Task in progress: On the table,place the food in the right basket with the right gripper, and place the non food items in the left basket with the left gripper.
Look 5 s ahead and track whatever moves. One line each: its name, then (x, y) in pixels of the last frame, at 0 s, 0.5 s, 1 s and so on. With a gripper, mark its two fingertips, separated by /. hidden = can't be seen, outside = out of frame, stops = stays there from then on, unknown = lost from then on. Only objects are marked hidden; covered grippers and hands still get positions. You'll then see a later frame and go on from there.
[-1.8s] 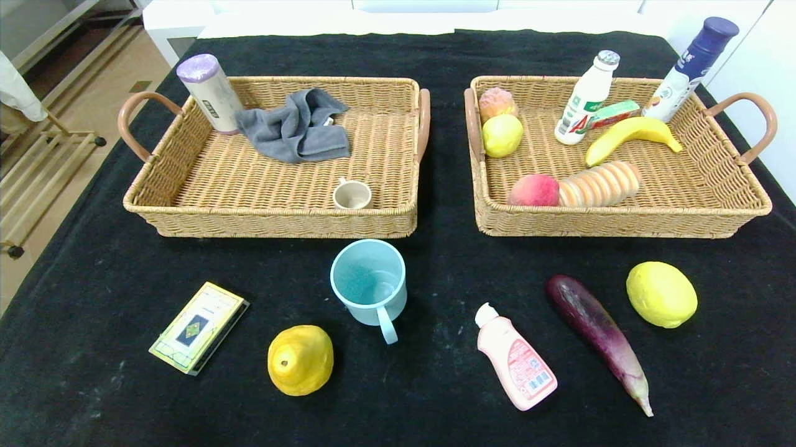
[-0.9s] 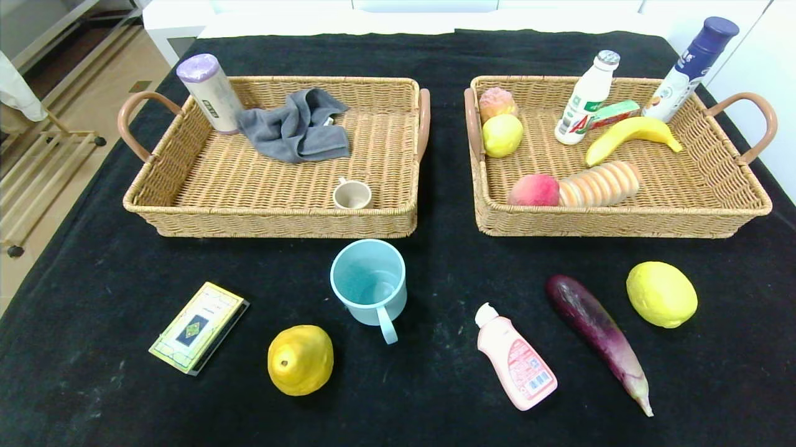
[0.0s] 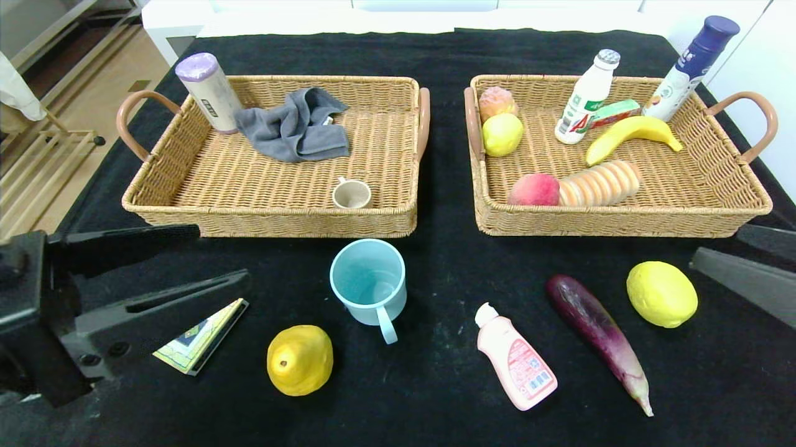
yellow lemon: (662, 294) (662, 294) (662, 294) (662, 294) (662, 294) (662, 294) (662, 294) (662, 294) (664, 295) (668, 291) (684, 261)
robot's left gripper: (198, 227)/(243, 275) (227, 245)/(272, 298) (227, 250)/(272, 307) (221, 250)/(265, 309) (219, 251)/(263, 313) (215, 251)/(259, 315) (214, 254)/(258, 322) (207, 253)/(251, 324) stops
robot's right gripper: (695, 254)/(740, 232) (649, 266)/(701, 245) (650, 259)/(715, 248) (675, 276)/(754, 286) (666, 268)/(748, 275) (644, 271)/(719, 281) (630, 283)/(702, 294) (635, 293)/(680, 300) (635, 297)/(678, 304) (640, 297)/(684, 304) (656, 279)/(700, 284)

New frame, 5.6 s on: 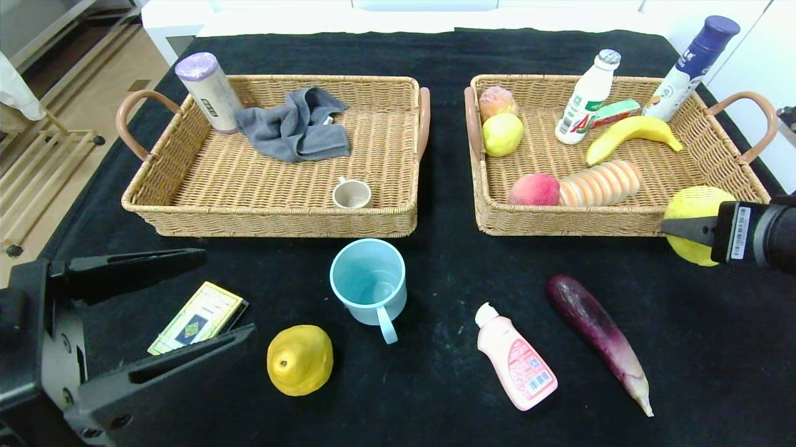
yellow lemon: (703, 225) (675, 201) (648, 177) (625, 158) stops
robot's right gripper: (669, 223)/(716, 229) (646, 164)/(690, 172) (616, 149)/(657, 155) (603, 157)/(643, 163) (596, 160)/(644, 166) (592, 159)/(651, 167) (597, 167)/(666, 174) (602, 230)/(679, 225) (596, 286)/(672, 271) (579, 307)/(652, 288) (566, 318)/(637, 298)

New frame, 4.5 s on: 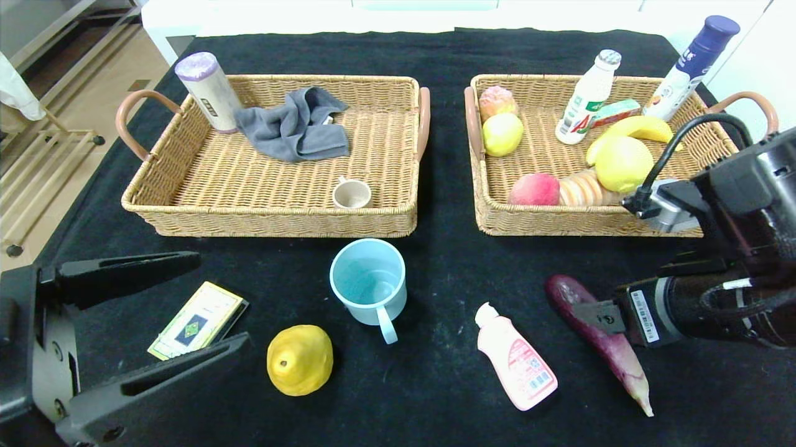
yellow lemon: (624, 164) (624, 164) (624, 164) (624, 164) (625, 164) (625, 165) (627, 166) (628, 168) (640, 178) hidden (690, 158)
purple eggplant: (599, 338) (599, 338) (599, 338) (599, 338) (600, 338) (601, 338) (602, 337) (612, 320) (612, 263) (597, 203) (585, 149)
robot's right gripper: (578, 308)/(651, 290) (565, 317)/(635, 298) (555, 317)/(623, 298) (553, 321)/(620, 301) (568, 317)/(605, 306) (571, 316)/(602, 308) (572, 316)/(603, 307) (584, 298)/(617, 290) (586, 238)/(620, 233) (575, 172)/(610, 171) (564, 127)/(598, 129)

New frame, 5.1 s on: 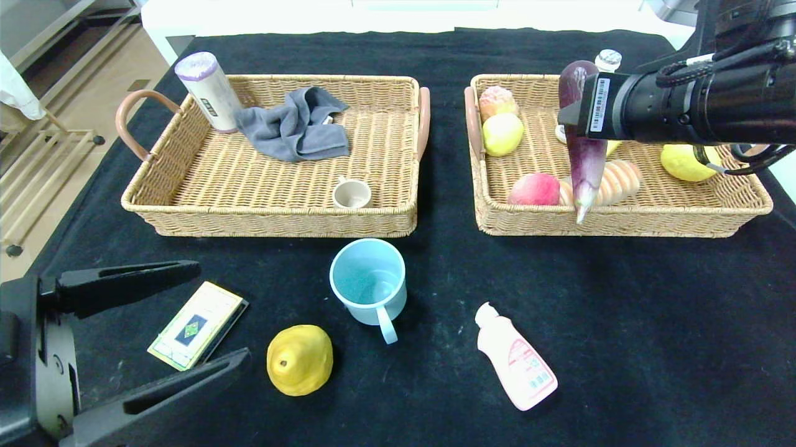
purple eggplant: (583, 135) (578, 125) (570, 138) (560, 158) stops
robot's left gripper: (197, 265)/(242, 352) (200, 269)/(245, 356) (201, 269)/(246, 356) (201, 271)/(247, 358) (201, 270)/(247, 358) (199, 270)/(245, 359) (201, 275)/(246, 368) (198, 272)/(243, 366) (181, 264)/(226, 366) (172, 263)/(217, 368) (172, 263)/(217, 370)
robot's right gripper: (564, 115)/(598, 118) (563, 103)/(594, 108) (553, 112)/(588, 117) (543, 113)/(598, 121) (542, 134)/(608, 138) (553, 182)/(627, 180) (553, 259)/(627, 241) (521, 329)/(590, 293) (483, 356)/(548, 313) (477, 368)/(540, 323) (476, 371)/(538, 327)

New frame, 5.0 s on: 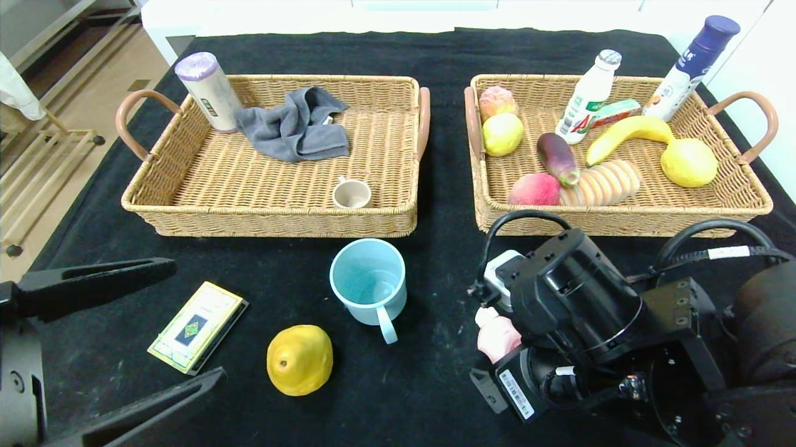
pink detergent bottle: (516, 360) (517, 360) (518, 360) (516, 352) (470, 283) (428, 218) (395, 164) (382, 137) stops
robot's right gripper: (476, 371)/(538, 327) (493, 360)/(523, 339) (494, 361)/(523, 340) (496, 355)/(526, 334) (470, 291)/(504, 274) (405, 222)/(442, 212) (375, 174)/(414, 170) (363, 149)/(402, 149) (364, 144)/(402, 145) (360, 144)/(396, 145) (360, 148)/(395, 148)

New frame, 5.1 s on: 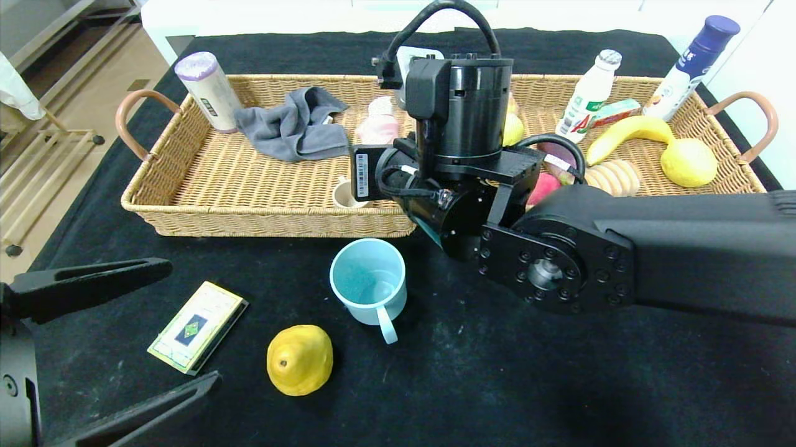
pink detergent bottle: (377, 139) (376, 149) (375, 159) (374, 168) stops
robot's left gripper: (166, 264)/(212, 373) (170, 266)/(216, 375) (173, 268)/(219, 376) (173, 257)/(225, 350) (192, 261)/(247, 341) (177, 263)/(241, 330) (164, 265)/(234, 323) (130, 245)/(208, 291) (114, 264)/(192, 305) (127, 278)/(199, 313) (148, 289)/(216, 322)
robot's right gripper: (359, 148)/(397, 148) (348, 146)/(409, 146) (349, 145)/(422, 144) (382, 181)/(461, 171) (457, 244)/(524, 211) (516, 285)/(565, 237) (532, 313)/(577, 258) (537, 331)/(580, 274) (538, 337)/(580, 279) stops

